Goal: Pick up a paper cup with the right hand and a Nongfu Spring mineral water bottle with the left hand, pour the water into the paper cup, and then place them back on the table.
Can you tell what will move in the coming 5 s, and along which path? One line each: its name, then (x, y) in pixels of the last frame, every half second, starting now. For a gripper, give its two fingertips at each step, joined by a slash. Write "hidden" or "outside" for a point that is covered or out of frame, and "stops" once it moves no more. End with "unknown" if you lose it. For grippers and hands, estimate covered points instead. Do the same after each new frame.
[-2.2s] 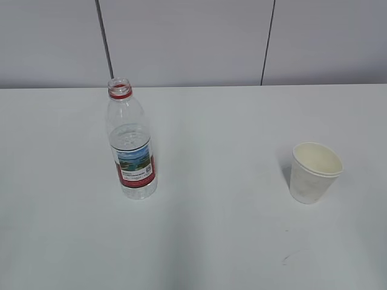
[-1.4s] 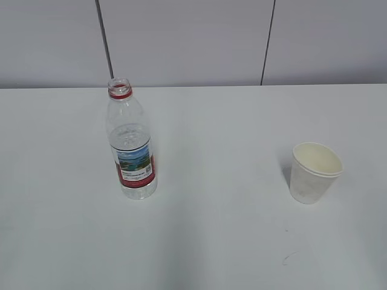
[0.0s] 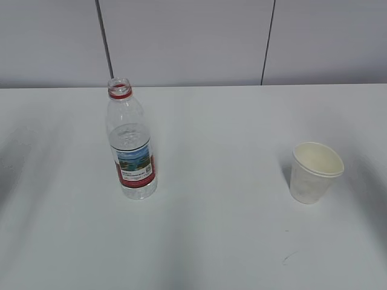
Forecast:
white paper cup: (314, 172) (314, 172) (314, 172) (314, 172) (314, 172) (314, 172) (314, 172) (310, 170) (301, 163) (299, 161) (299, 161)
robot's left gripper: outside outside outside outside outside outside/(2, 92) outside/(2, 89) outside/(0, 84) outside/(9, 90) (8, 104)/(37, 114) (32, 115)/(57, 128)
robot's right gripper: outside outside (366, 160)/outside (342, 183)/(372, 175) (333, 223)/(360, 216) (326, 221)/(353, 214) (326, 211)/(357, 204) (301, 184)/(329, 176) (284, 171)/(309, 162) (281, 168)/(303, 160) (282, 168)/(302, 160)

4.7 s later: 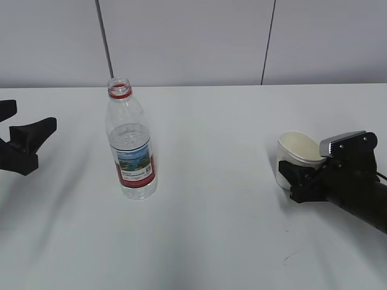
clear water bottle with red label: (131, 143) (131, 143) (131, 143) (131, 143) (131, 143) (130, 141) (129, 139) (126, 135) (122, 129) (118, 124) (116, 121)
white paper cup: (299, 161) (299, 161) (299, 161) (299, 161) (299, 161) (298, 161) (296, 162) (280, 161) (247, 159) (214, 157) (205, 155)
robot's left gripper: (19, 109)/(46, 121) (37, 117)/(62, 131) (56, 132)/(77, 150) (79, 134)/(100, 144) (94, 143)/(114, 155) (129, 151)/(148, 163) (135, 143)/(152, 152) (137, 144)/(150, 151) (133, 138)/(147, 147) (120, 130)/(134, 143) (114, 119)/(127, 135)
robot's right gripper: (282, 168)/(302, 160) (282, 168)/(302, 160) (282, 168)/(302, 160) (282, 168)/(302, 160) (282, 167)/(302, 160) (282, 167)/(302, 160) (282, 167)/(302, 160) (264, 169)/(281, 158) (230, 158)/(242, 145) (203, 167)/(213, 153) (196, 165)/(202, 151)

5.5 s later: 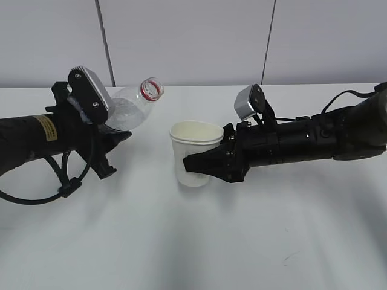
clear water bottle with red label: (114, 118) (107, 113) (102, 105) (97, 94) (94, 89) (94, 86) (97, 84) stops
white paper cup: (196, 153) (186, 153) (177, 153) (173, 148) (169, 147) stops
robot's left gripper: (116, 114)/(127, 132) (110, 108)/(119, 126) (102, 92)/(111, 111) (96, 80)/(105, 100) (91, 74)/(99, 95) (89, 69)/(97, 89) (90, 62)/(97, 83) stops
robot's right gripper: (188, 164)/(194, 149) (183, 167)/(189, 152) (167, 163)/(173, 146) (167, 160)/(174, 143) (164, 158)/(171, 141) stops

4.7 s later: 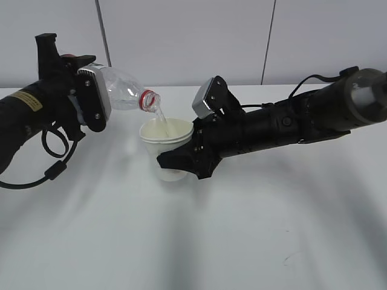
clear water bottle with red label: (99, 83) (99, 83) (99, 83) (99, 83) (99, 83) (99, 83) (97, 82) (95, 82) (96, 84) (94, 87) (89, 89)
white paper cup: (167, 149) (168, 149) (168, 149) (168, 150) (168, 150) (168, 150) (168, 150) (168, 150) (168, 150) (169, 146) (171, 135)
robot's left gripper: (93, 63)/(99, 83) (93, 62)/(99, 83) (93, 62)/(99, 82) (93, 62)/(99, 82) (93, 62)/(99, 82) (93, 62)/(99, 82) (90, 61)/(96, 82) (89, 61)/(96, 82) (93, 66)/(105, 85) (79, 81)/(98, 95) (82, 100)/(103, 105)
robot's right gripper: (162, 160)/(170, 143) (162, 161)/(170, 143) (162, 161)/(170, 144) (162, 161)/(170, 144) (162, 161)/(170, 144) (162, 161)/(170, 144) (162, 161)/(170, 144) (162, 161)/(170, 144) (162, 161)/(170, 144) (162, 158)/(170, 141) (162, 145)/(172, 131)

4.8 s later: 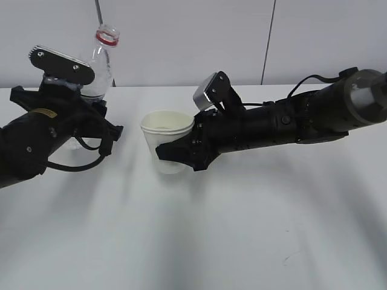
clear water bottle with red label: (90, 89) (88, 88) (92, 90) (94, 92) (91, 93) (81, 98) (88, 99) (86, 96) (79, 95) stops
white paper cup: (169, 141) (175, 126) (199, 109) (236, 95) (248, 105) (249, 109) (249, 109) (249, 109) (249, 110) (247, 112) (246, 113)
robot's left gripper: (81, 96)/(101, 104) (84, 99)/(104, 102) (88, 99)/(108, 103) (89, 101)/(109, 105) (88, 103)/(108, 107) (76, 106)/(96, 110) (89, 107)/(107, 110) (81, 103)/(100, 105) (77, 103)/(96, 104) stops
robot's right gripper: (161, 152)/(170, 136) (165, 134)/(177, 121) (189, 116)/(204, 106) (224, 100)/(241, 94) (236, 110)/(253, 105) (235, 113)/(252, 109) (235, 113)/(252, 108) stops

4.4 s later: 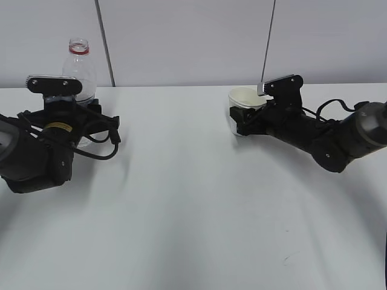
clear water bottle with red label: (79, 95) (79, 95) (79, 95) (79, 95) (79, 95) (86, 96) (86, 96) (86, 96) (85, 96) stops
robot's left gripper: (77, 104)/(96, 105) (77, 104)/(96, 104) (77, 104)/(95, 105) (77, 104)/(96, 105) (77, 104)/(96, 105) (85, 105)/(103, 106) (88, 106)/(106, 107) (88, 107)/(105, 107) (86, 111)/(109, 112) (89, 116)/(112, 119) (86, 113)/(111, 116)
robot's right gripper: (233, 112)/(253, 106) (233, 112)/(253, 105) (234, 116)/(253, 110) (235, 124)/(254, 117) (240, 132)/(260, 124) (250, 131)/(272, 124) (251, 124)/(273, 116) (251, 123)/(273, 116) (251, 123)/(273, 115) (251, 123)/(273, 115) (251, 119)/(273, 111)

